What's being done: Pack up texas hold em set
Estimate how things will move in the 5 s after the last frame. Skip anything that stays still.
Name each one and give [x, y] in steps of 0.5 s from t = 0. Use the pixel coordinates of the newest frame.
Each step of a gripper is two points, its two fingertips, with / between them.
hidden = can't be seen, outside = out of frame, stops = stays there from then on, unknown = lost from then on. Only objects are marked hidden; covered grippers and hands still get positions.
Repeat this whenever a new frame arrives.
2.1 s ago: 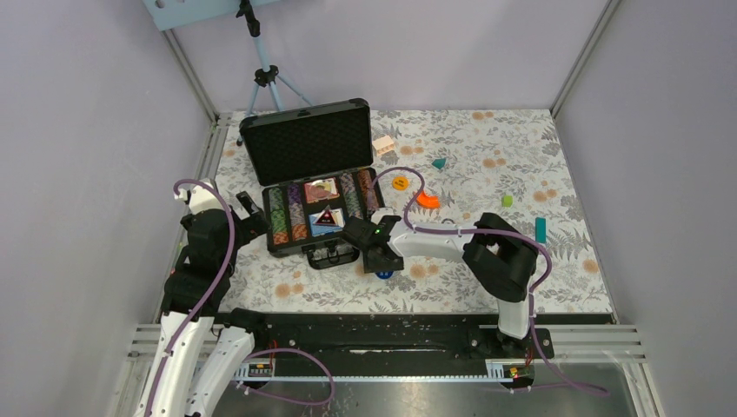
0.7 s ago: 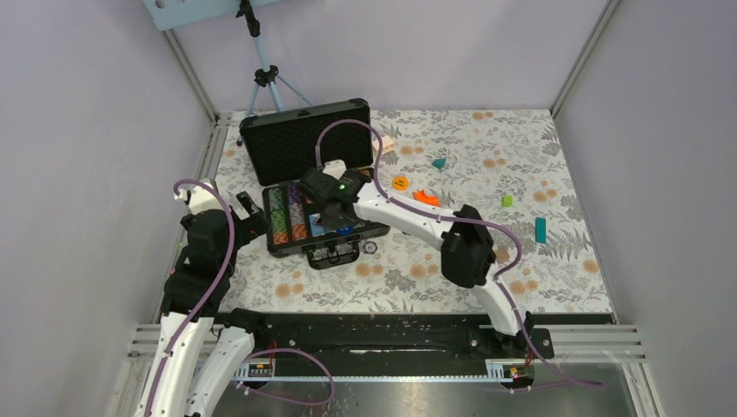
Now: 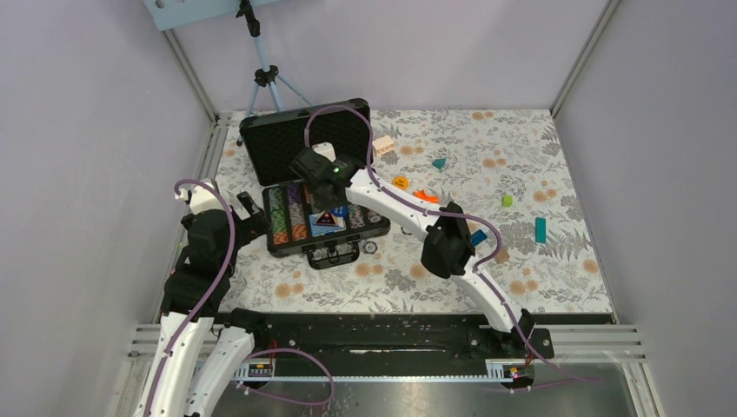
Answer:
robot's right gripper: [322, 208]/[339, 203] [328, 215]/[348, 208] [387, 188]/[419, 187] [414, 191]/[444, 193] [395, 178]/[421, 178] [388, 177]/[409, 178] [396, 183]/[409, 184] [398, 182]/[414, 183] [389, 162]/[401, 164] [396, 167]/[396, 167] [399, 174]/[399, 174]

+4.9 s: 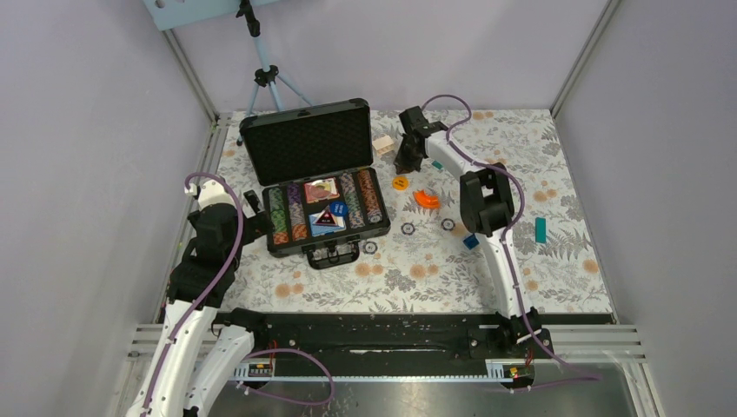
yellow round blind button: [400, 182] [398, 193] [397, 199] [397, 199] [401, 205] [417, 229] [425, 260] [426, 264] [423, 266] stops
robot's right gripper: [398, 173]/[398, 173] [410, 198]/[410, 198] [403, 172]/[412, 174] [389, 180]/[398, 182] [398, 196]/[407, 196] [413, 222]/[421, 221] [420, 252]/[429, 251] [415, 255]/[434, 255] [413, 261]/[433, 261] stops

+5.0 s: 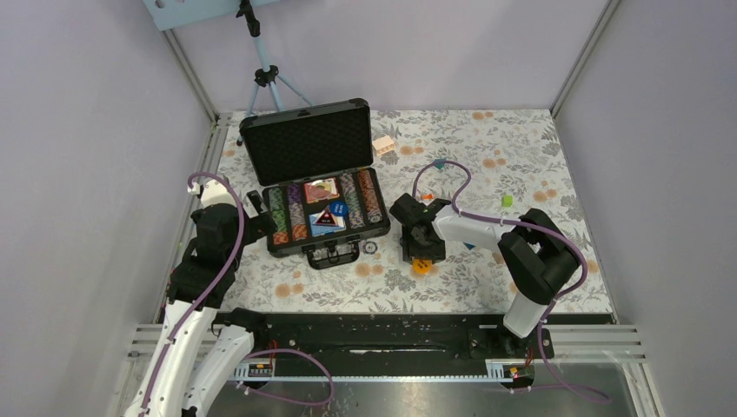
yellow round blind button: [420, 266] [420, 267] [420, 267] [423, 268] [419, 260] [397, 232] [340, 208] [333, 210] [322, 219] stops
robot's right gripper: [414, 264]/[434, 263] [413, 266]/[433, 266] [413, 267]/[433, 266] [415, 267]/[431, 266] [420, 270]/[438, 268] [390, 232]/[408, 230] [330, 208]/[347, 203] [325, 210]/[341, 206] [312, 223]/[334, 215] [313, 213]/[337, 204] [402, 203]/[434, 203]

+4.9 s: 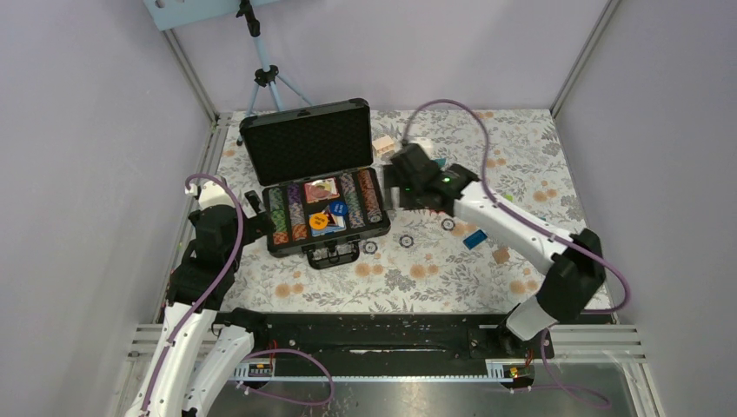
robot's left gripper: [230, 223]/[266, 210] [232, 225]/[268, 212] [234, 220]/[270, 207] [236, 217]/[272, 206] [238, 219]/[274, 207] [240, 223]/[276, 213] [246, 223]/[281, 216] stops
robot's right gripper: [388, 202]/[419, 200] [449, 223]/[481, 229] [469, 226]/[500, 238] [473, 232]/[501, 244] [436, 221]/[464, 228] [433, 229]/[460, 232] [430, 216]/[458, 219] [434, 217]/[459, 222] [436, 218]/[457, 222] [438, 220]/[455, 224] [439, 224]/[453, 227]

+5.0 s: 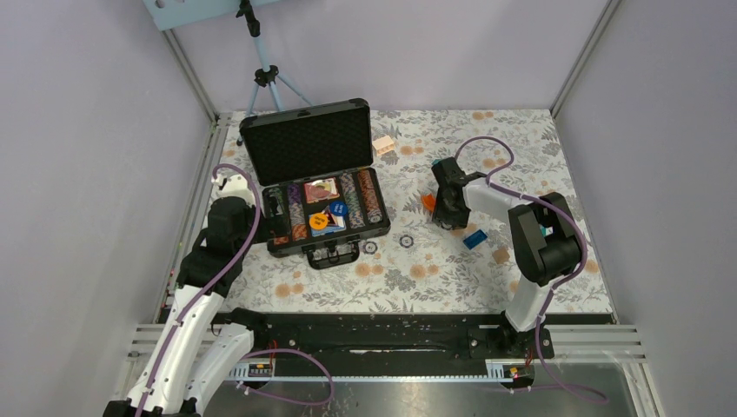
black and white poker chip: [447, 223] [447, 223] [447, 223] [446, 223] [443, 224] [435, 237] [416, 239] [407, 240] stops
robot's right gripper: [439, 225]/[453, 228] [436, 224]/[456, 229] [438, 223]/[454, 227] [440, 220]/[452, 224] [439, 223]/[450, 226] [432, 235]/[443, 237] [408, 238]/[420, 238] [400, 239]/[413, 238] [395, 240]/[416, 239] [381, 241]/[402, 238] [367, 241]/[389, 241]

